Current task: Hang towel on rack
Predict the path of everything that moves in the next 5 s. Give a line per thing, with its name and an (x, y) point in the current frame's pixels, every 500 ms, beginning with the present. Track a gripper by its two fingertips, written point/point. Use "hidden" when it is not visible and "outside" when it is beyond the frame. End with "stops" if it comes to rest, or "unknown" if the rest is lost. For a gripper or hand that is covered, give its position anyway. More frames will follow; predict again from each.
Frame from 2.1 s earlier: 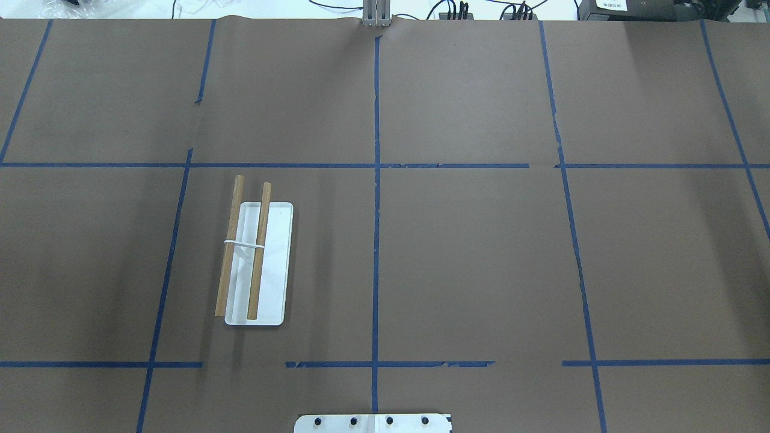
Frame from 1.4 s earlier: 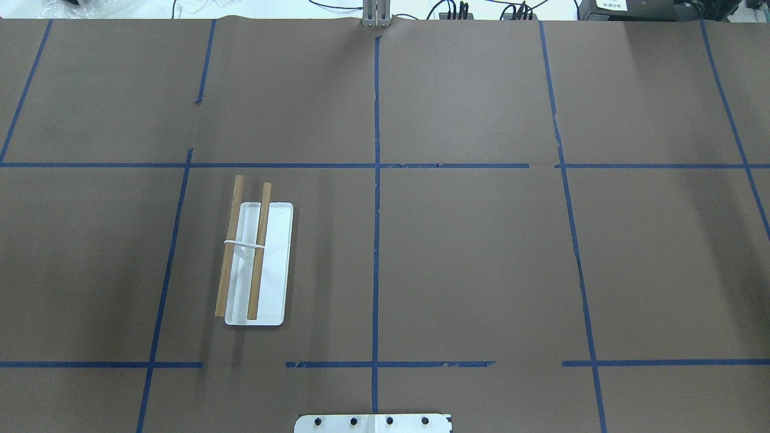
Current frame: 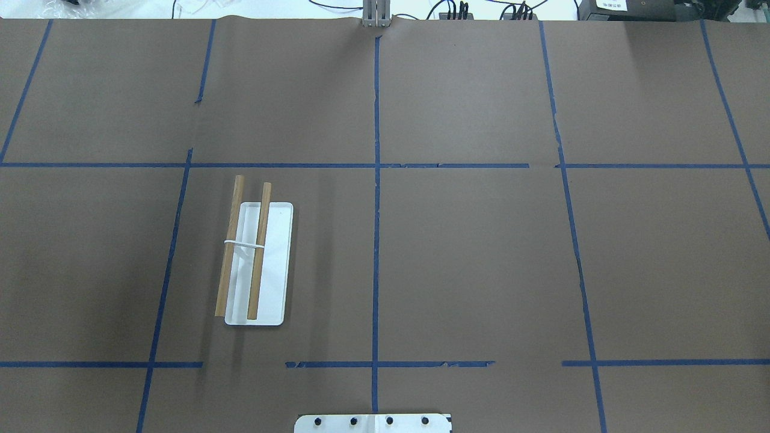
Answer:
purple towel: hidden hidden hidden hidden (718, 145) (586, 101) (479, 125) (415, 180) (395, 201) (391, 204) (387, 206)
robot's left gripper: outside outside outside outside outside outside outside/(4, 49) (117, 83)/(141, 46) (277, 136)/(302, 91) (336, 167)/(363, 120) (350, 169)/(377, 123)
robot's right gripper: outside outside outside outside (745, 118)/(749, 116) (577, 72)/(582, 71) (474, 91)/(479, 91) (406, 164)/(411, 163) (381, 191)/(386, 189) stops

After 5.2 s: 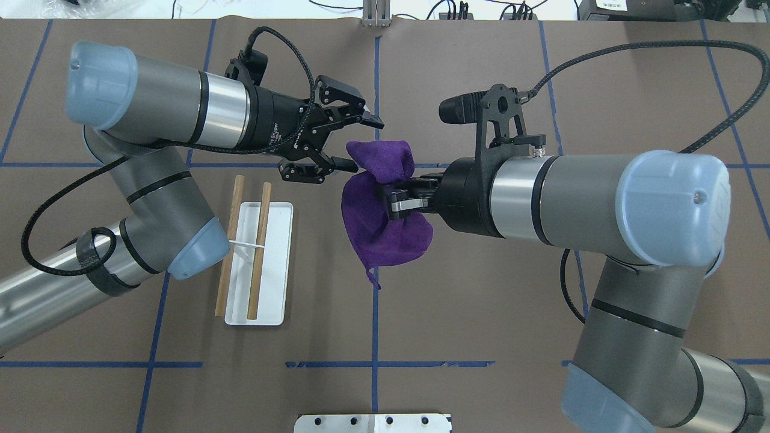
purple towel: (385, 207) (386, 208) (384, 206) (377, 199) (370, 192) (371, 179) (374, 153) (361, 137) (325, 176) (289, 214) (265, 232)
robot's left gripper: (354, 167)/(380, 123) (375, 150)/(378, 145) (377, 149)/(377, 147) (378, 148)/(378, 147) (378, 148)/(379, 147) (381, 143)/(382, 141) (381, 99)/(382, 97) (371, 79)/(372, 77) (363, 146)/(364, 145) (294, 167)/(296, 166) (244, 184)/(245, 183)
robot's right gripper: (375, 192)/(380, 191) (374, 192)/(379, 190) (374, 192)/(380, 191) (362, 197)/(396, 187) (371, 222)/(421, 206) (453, 263)/(497, 246) (531, 243)/(580, 233) (604, 213)/(655, 193) (677, 176)/(726, 153) (739, 165)/outside (754, 163)/outside

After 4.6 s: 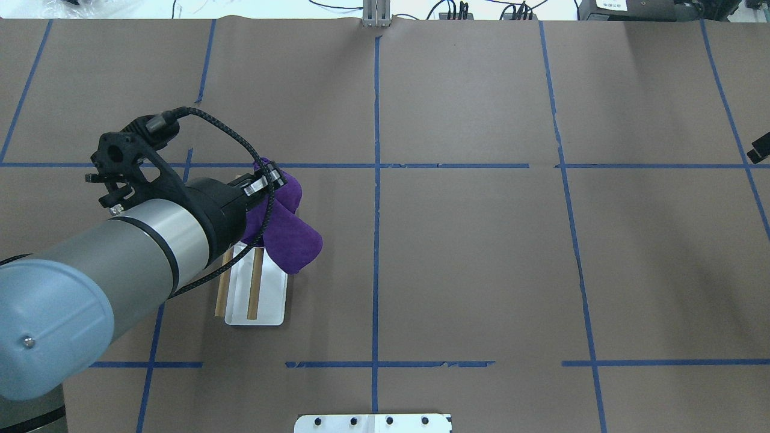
purple towel: (279, 225) (259, 235) (243, 237) (236, 236) (253, 238) stops
robot's left gripper: (276, 173)/(278, 173) (227, 187)/(228, 186) (164, 196)/(166, 196) (152, 201)/(153, 201) (146, 204)/(154, 201) (120, 207)/(172, 198) (83, 171)/(144, 178) (46, 119)/(103, 135) outside/(7, 98) outside outside
robot's right gripper: (746, 164)/outside (755, 162)/outside (752, 163)/outside (752, 162)/outside (751, 160)/outside (752, 155)/outside outside outside outside stops

